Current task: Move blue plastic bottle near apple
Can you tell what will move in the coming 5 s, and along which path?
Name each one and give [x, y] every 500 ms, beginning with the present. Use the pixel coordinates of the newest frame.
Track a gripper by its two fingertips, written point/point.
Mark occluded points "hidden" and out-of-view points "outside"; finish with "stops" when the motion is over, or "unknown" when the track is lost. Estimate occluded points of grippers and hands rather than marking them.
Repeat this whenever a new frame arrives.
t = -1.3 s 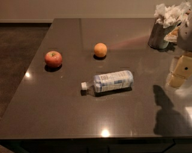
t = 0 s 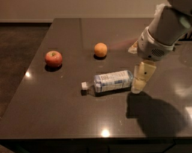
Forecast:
blue plastic bottle: [109, 82] [109, 82] [109, 82] [108, 83] [106, 83] [94, 81] [83, 78] [73, 75] [68, 71] [65, 71] [64, 72]
robot gripper: [136, 91]/[129, 51] [129, 97]/[121, 57] [122, 102]/[112, 64] [119, 95]/[113, 72] [116, 91]/[112, 75] [105, 90]/[101, 73] [94, 86]/[91, 70] [84, 81]/[81, 66] [78, 78]/[76, 63] [76, 78]/[73, 63] [75, 82]/[72, 59]

